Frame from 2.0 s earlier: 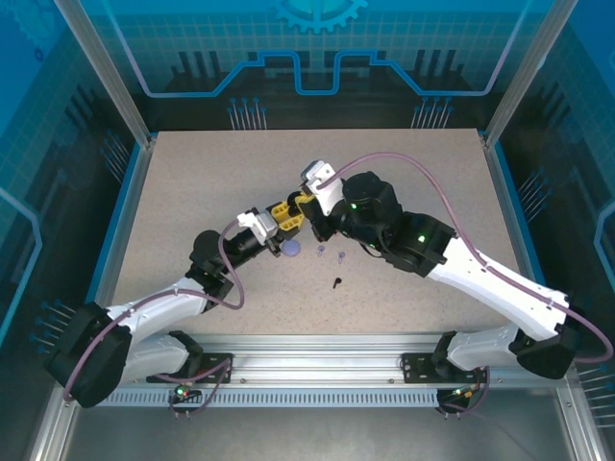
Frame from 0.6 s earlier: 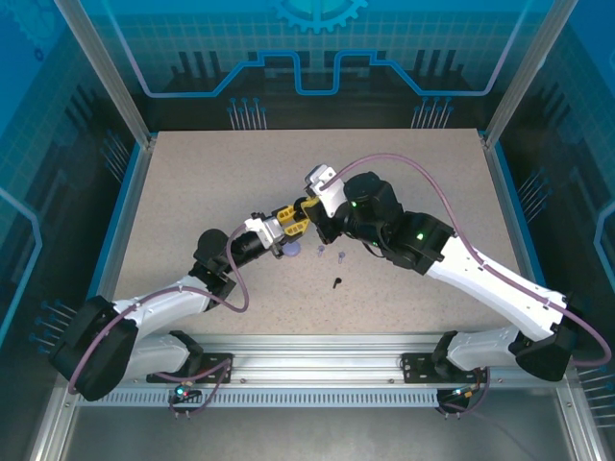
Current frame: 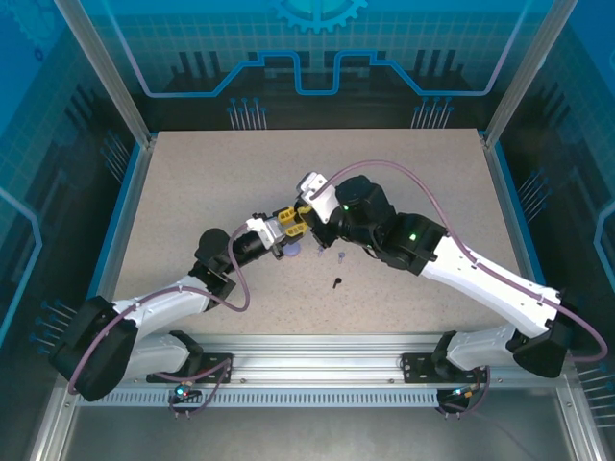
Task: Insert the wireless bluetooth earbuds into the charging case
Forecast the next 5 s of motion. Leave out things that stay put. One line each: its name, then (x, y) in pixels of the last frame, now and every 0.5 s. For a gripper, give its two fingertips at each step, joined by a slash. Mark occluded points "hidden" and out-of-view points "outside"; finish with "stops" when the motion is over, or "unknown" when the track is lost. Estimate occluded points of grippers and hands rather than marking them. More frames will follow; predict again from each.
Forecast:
black charging case: (303, 207) (303, 207) (299, 204) (294, 202) stops
robot's left gripper: (304, 213)/(308, 220) (304, 213)/(308, 220) (301, 208)/(305, 215) (294, 204)/(299, 210) stops
robot's right gripper: (304, 210)/(304, 210) (295, 219)/(306, 204) (329, 193)/(357, 178) (353, 238)/(377, 242) (342, 273)/(359, 279) (333, 276)/(346, 281) (335, 279)/(345, 283) (337, 279)/(343, 281) (338, 277)/(342, 278) (333, 225)/(338, 226) (323, 188)/(327, 188)

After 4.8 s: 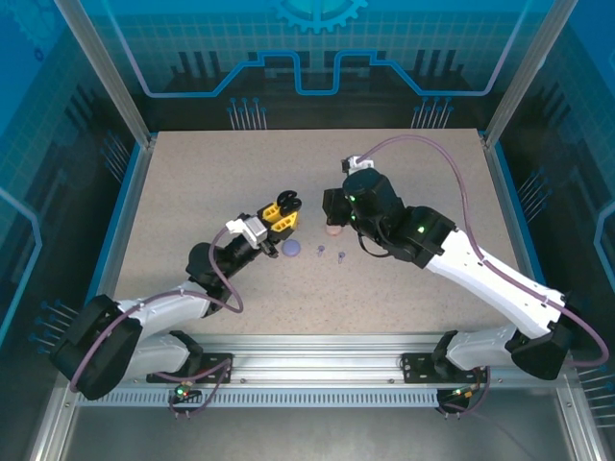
robot's left gripper: (291, 206)/(296, 212) (295, 208)/(300, 214) (296, 207)/(301, 213) (297, 208)/(301, 214) (297, 209)/(302, 215) (297, 209)/(301, 215) (297, 210)/(301, 216) (299, 211)/(303, 217) (301, 212)/(305, 218) (304, 215)/(308, 221) (284, 210)/(288, 213)
robot's right gripper: (329, 195)/(333, 195) (314, 187)/(318, 186) (300, 196)/(303, 195) (297, 198)/(300, 197) (300, 198)/(302, 197) (297, 201)/(298, 200) (292, 206)/(307, 198) (310, 178)/(330, 172) (286, 180)/(304, 177) (311, 204)/(327, 200) (335, 209)/(361, 210)

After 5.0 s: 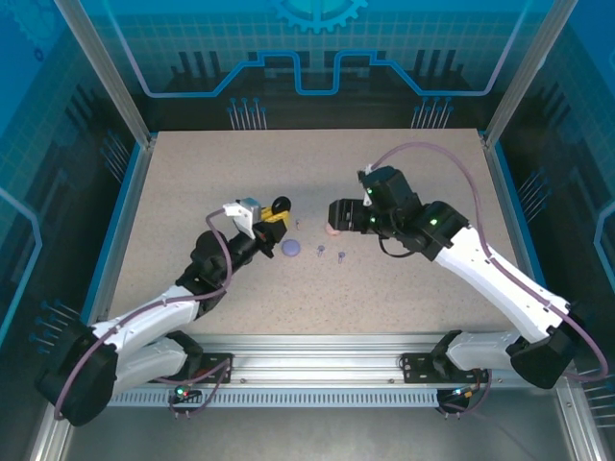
black charging case: (281, 206) hidden hidden hidden hidden hidden hidden (234, 250) stops
robot's left gripper: (281, 210)/(286, 213) (249, 230)/(254, 229) (253, 247)/(257, 245) (250, 254)/(253, 251) (229, 254)/(240, 246) (224, 240)/(236, 231) (219, 218)/(233, 209) (221, 204)/(236, 196) (222, 204)/(240, 196) (228, 213)/(246, 206) (254, 211)/(269, 208)
robot's right gripper: (335, 212)/(361, 213) (317, 242)/(344, 240) (295, 237)/(323, 235) (286, 237)/(313, 236) (280, 238)/(308, 237) (276, 233)/(305, 232) (281, 244)/(308, 241) (281, 253)/(305, 246) (282, 252)/(300, 245) (287, 248)/(300, 245) (293, 199)/(307, 202)

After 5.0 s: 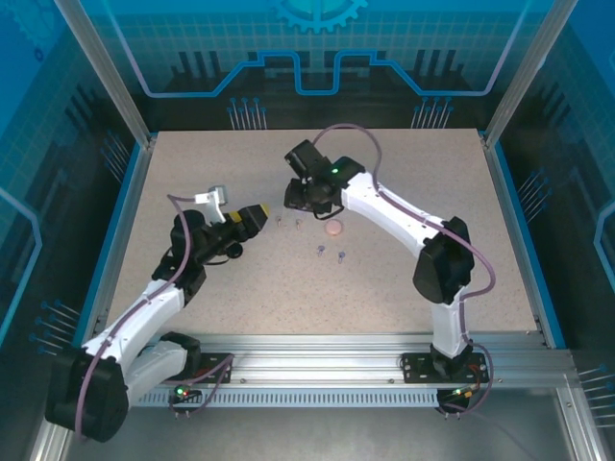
robot's left gripper: (250, 211)/(266, 207) (277, 207)/(289, 208) (284, 201)/(293, 202) (292, 199)/(299, 200) (294, 198)/(299, 199) (297, 197)/(299, 198) (297, 196)/(299, 196) (296, 187)/(297, 187) (305, 194)/(305, 194) stops
robot's right gripper: (293, 203)/(307, 206) (295, 187)/(307, 196) (294, 187)/(306, 198) (292, 193)/(303, 203) (292, 191)/(303, 201) (293, 190)/(304, 200) (306, 172)/(328, 191) (331, 189)/(356, 193) (316, 196)/(336, 192) (309, 193)/(328, 188) (326, 191)/(343, 191)

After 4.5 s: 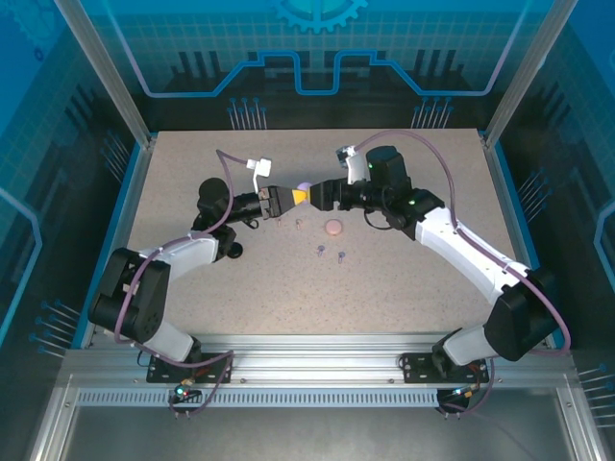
purple charging case: (305, 193) (306, 193) (307, 193) (307, 193) (308, 191) (308, 190) (311, 181) (319, 167) (319, 162) (315, 163) (310, 163)
robot's left gripper: (305, 195)/(306, 195) (306, 196)/(306, 197) (306, 195)/(306, 196) (307, 196)/(307, 196) (307, 194)/(307, 195) (308, 193)/(308, 194) (307, 187)/(309, 190) (293, 171)/(298, 174) (293, 155)/(302, 164) (300, 160)/(306, 169) (302, 166)/(308, 174)
robot's right gripper: (309, 193)/(328, 188) (326, 191)/(344, 191) (331, 186)/(346, 187) (318, 194)/(328, 195) (315, 193)/(323, 193) (316, 193)/(318, 193) (319, 185)/(320, 185) (331, 167)/(331, 167) (331, 159)/(331, 159) (326, 158)/(326, 158) (321, 160)/(321, 160)

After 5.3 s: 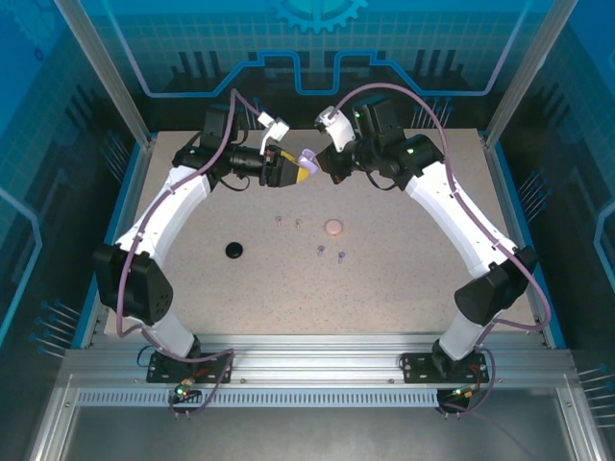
purple charging case: (307, 163) (306, 163) (305, 163) (304, 162) (302, 163) (295, 172) (283, 182) (274, 182) (265, 182) stops
robot's left gripper: (304, 168)/(308, 174) (306, 169)/(307, 173) (306, 169)/(307, 174) (305, 168)/(306, 172) (304, 169)/(305, 171) (295, 177)/(297, 180) (285, 186)/(288, 191) (274, 192)/(279, 196) (264, 187)/(269, 191) stops
robot's right gripper: (318, 159)/(318, 159) (316, 159)/(316, 159) (314, 158)/(314, 158) (314, 160)/(314, 160) (311, 159)/(320, 152) (328, 177)/(348, 165) (340, 212)/(363, 211) (316, 240)/(335, 241) (314, 244)/(328, 246) stops

